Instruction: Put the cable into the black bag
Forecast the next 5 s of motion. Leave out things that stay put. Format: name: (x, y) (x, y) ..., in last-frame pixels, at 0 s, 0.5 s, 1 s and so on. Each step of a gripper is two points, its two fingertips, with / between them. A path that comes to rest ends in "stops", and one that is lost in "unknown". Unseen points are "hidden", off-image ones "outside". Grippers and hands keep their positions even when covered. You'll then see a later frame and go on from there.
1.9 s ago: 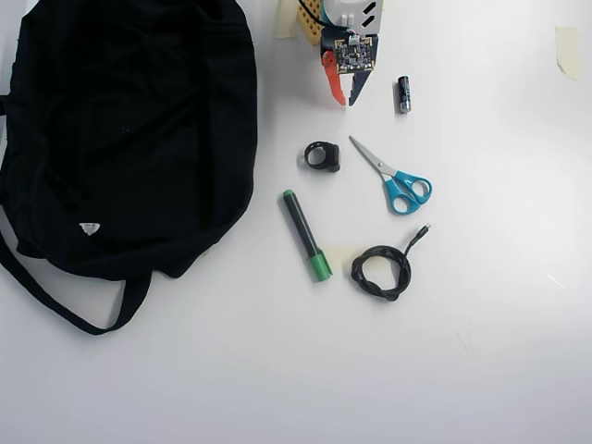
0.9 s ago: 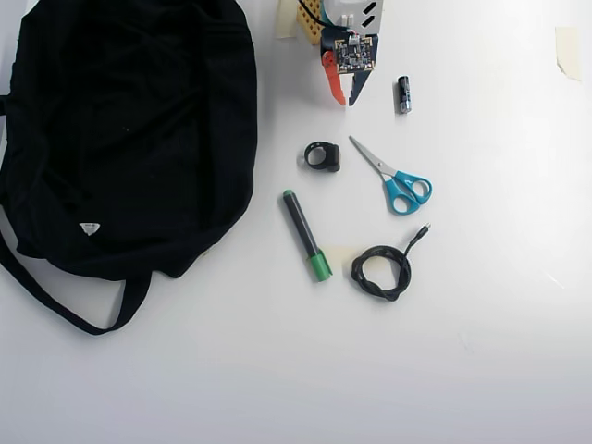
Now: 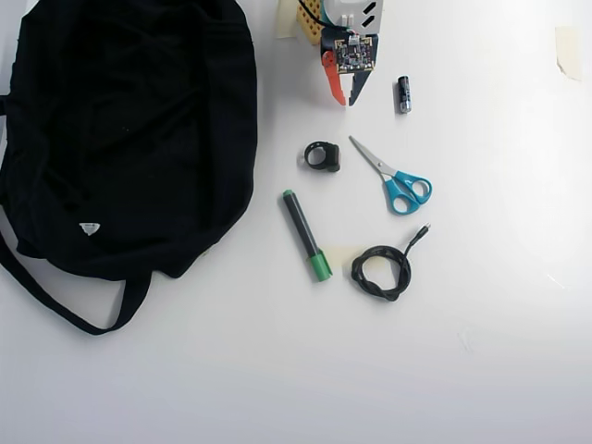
gripper: (350, 104)/(350, 104) (354, 124)/(354, 124) (374, 160)/(374, 160) (381, 209)/(380, 209) (391, 264)/(390, 264) (380, 277)/(379, 277) (379, 277)/(379, 277) (369, 255)/(369, 255) (363, 220)/(362, 220) (359, 195)/(359, 195) (359, 195)/(359, 195)

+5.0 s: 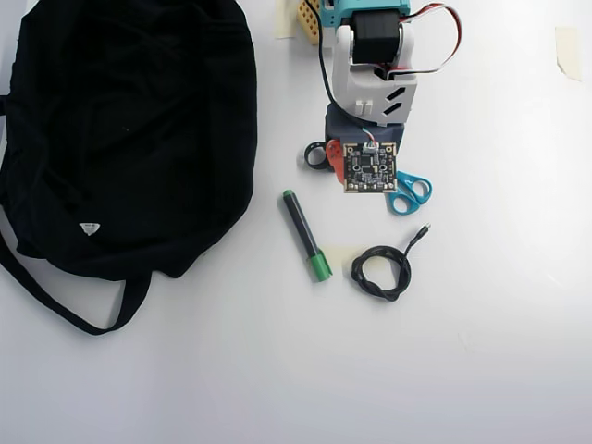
gripper: (359, 195)/(359, 195) (361, 195)/(361, 195) (375, 194)/(375, 194) (390, 201)/(390, 202) (393, 211)/(386, 216) (393, 225)/(385, 231) (394, 234)/(386, 239) (393, 234)/(385, 240) (399, 236)/(391, 242) (400, 245)/(392, 251) (396, 244)/(389, 250)

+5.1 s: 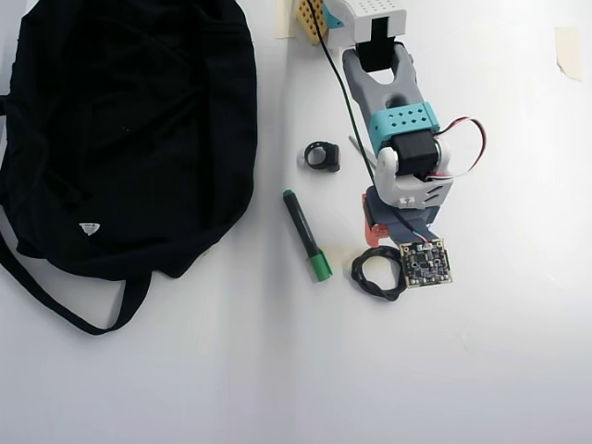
coiled black cable: (384, 269) (384, 269) (384, 269) (384, 269) (384, 269) (384, 269) (384, 269) (385, 266) (387, 257) (390, 251) (393, 246)
gripper: (397, 244)/(389, 250) (406, 253)/(397, 258) (402, 253)/(392, 257) (398, 255)/(379, 262) (388, 259)/(368, 265) (385, 261)/(366, 266) (384, 260)/(365, 266) (379, 256)/(363, 261) (377, 247)/(366, 251) (377, 246)/(372, 248) (377, 245)/(376, 246)

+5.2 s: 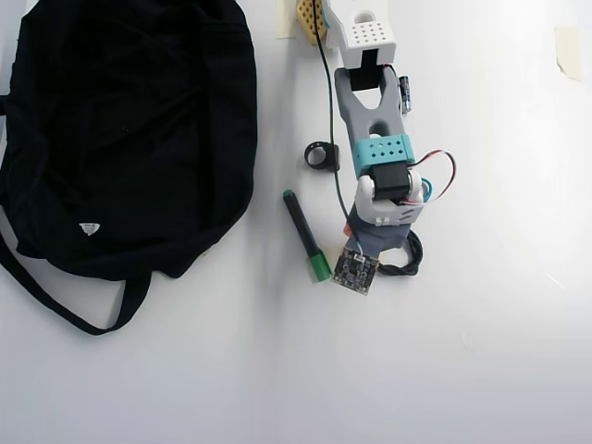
coiled black cable: (395, 244) (398, 239) (401, 232) (401, 217) (385, 188) (338, 163) (207, 112) (165, 93) (147, 85) (137, 80) (137, 80)
gripper: (377, 245)/(376, 246) (379, 245)/(379, 245) (381, 238)/(380, 238) (379, 227)/(378, 228) (372, 200)/(371, 201) (318, 167)/(317, 167) (215, 130)/(213, 130) (119, 63)/(119, 62) (170, 113)/(149, 102) (380, 156)/(377, 157) (401, 116)/(401, 116)

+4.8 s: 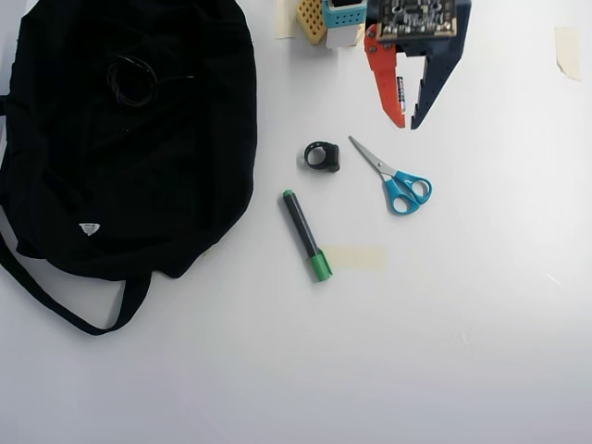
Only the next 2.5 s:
gripper: (407, 135)/(406, 135) (383, 107)/(383, 107) (369, 111)/(369, 111) (365, 114)/(365, 114) (361, 118)/(361, 119) (356, 105)/(356, 105)

